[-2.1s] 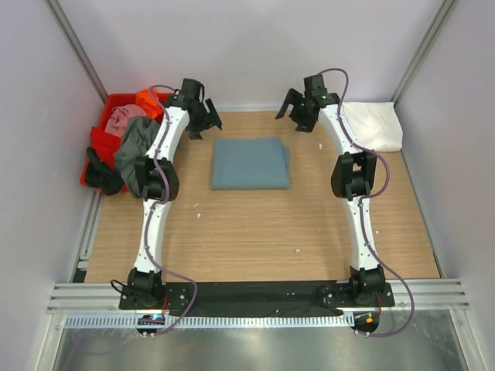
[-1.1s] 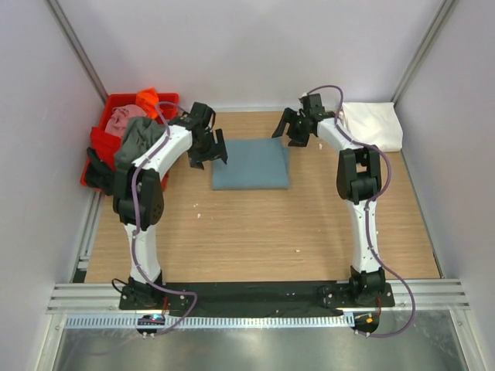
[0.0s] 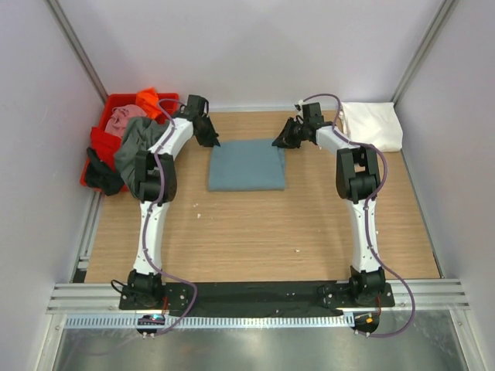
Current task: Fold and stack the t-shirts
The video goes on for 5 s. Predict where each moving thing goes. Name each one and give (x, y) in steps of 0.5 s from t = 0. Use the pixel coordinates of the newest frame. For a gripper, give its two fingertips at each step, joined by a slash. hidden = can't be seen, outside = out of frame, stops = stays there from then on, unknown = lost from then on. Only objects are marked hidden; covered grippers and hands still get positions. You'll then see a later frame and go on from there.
folded blue-grey t-shirt: (247, 165) (246, 166) (246, 167) (248, 164) (258, 166) (271, 166) (279, 167) (273, 168) (257, 172) (248, 176) (248, 176)
robot's left gripper: (218, 145)/(219, 145) (218, 143)/(218, 143) (219, 142)/(219, 142) (221, 135)/(222, 135) (220, 140)/(239, 132) (223, 146)/(243, 142) (237, 162)/(254, 159) (249, 169)/(262, 165) (230, 196)/(248, 191) (205, 167)/(233, 166) (195, 184)/(219, 176)
robot's right gripper: (273, 145)/(274, 146) (269, 141)/(272, 143) (269, 143)/(269, 143) (282, 141)/(283, 142) (297, 160)/(298, 160) (300, 160)/(317, 167) (288, 159)/(300, 163) (273, 196)/(275, 197) (284, 197)/(295, 202) (288, 165)/(309, 173) (281, 154)/(296, 164)

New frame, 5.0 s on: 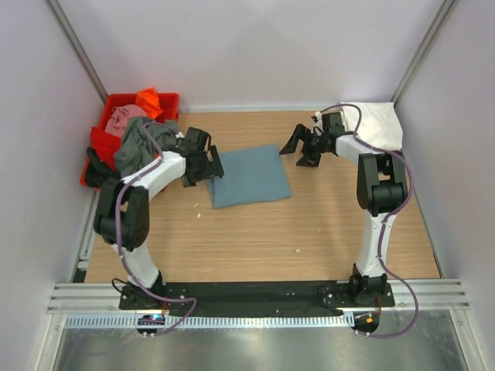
folded blue-grey t-shirt: (248, 176) (250, 174) (252, 172) (251, 172) (249, 177) (286, 147) (323, 136) (336, 125) (359, 113) (354, 101) (377, 107)
robot's left gripper: (197, 184)/(220, 176) (216, 162)/(232, 154) (222, 155)/(236, 148) (222, 155)/(236, 148) (222, 159)/(240, 151) (193, 181)/(218, 175) (173, 217)/(200, 212) (169, 220)/(196, 213) stops
robot's right gripper: (280, 153)/(296, 163) (278, 154)/(292, 164) (280, 155)/(293, 167) (273, 153)/(283, 167) (277, 171)/(277, 171) (301, 128)/(301, 128) (338, 114)/(339, 114) (351, 103)/(352, 103) (371, 92)/(372, 92) (370, 80)/(371, 80) (387, 87)/(388, 88)

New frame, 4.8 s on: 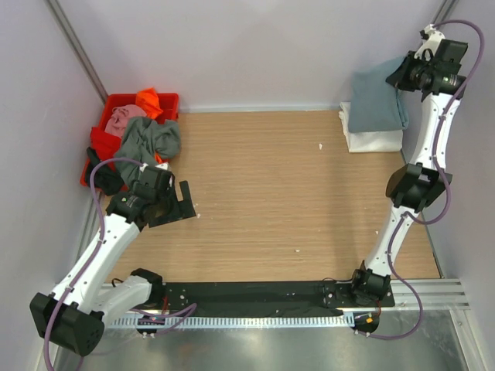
folded blue-grey t-shirt: (377, 100) (376, 117) (349, 84) (361, 121) (365, 120) (369, 125) (370, 127) (370, 127) (370, 126) (370, 125) (376, 126)
robot's left gripper: (168, 220)/(194, 213) (168, 220)/(194, 213) (165, 218)/(191, 211) (164, 218)/(190, 211) (164, 218)/(190, 211) (164, 218)/(190, 211) (163, 217)/(188, 210) (161, 216)/(187, 208) (161, 216)/(186, 208) (159, 216)/(185, 207) (155, 213)/(182, 204)
robot's right gripper: (387, 79)/(388, 79) (385, 93)/(386, 93) (369, 64)/(370, 64) (378, 112)/(378, 113) (389, 105)/(390, 106) (390, 99)/(410, 106) (412, 96)/(435, 112) (375, 151)/(376, 152) (385, 150)/(387, 152) (375, 131)/(393, 138) (303, 165)/(323, 170)

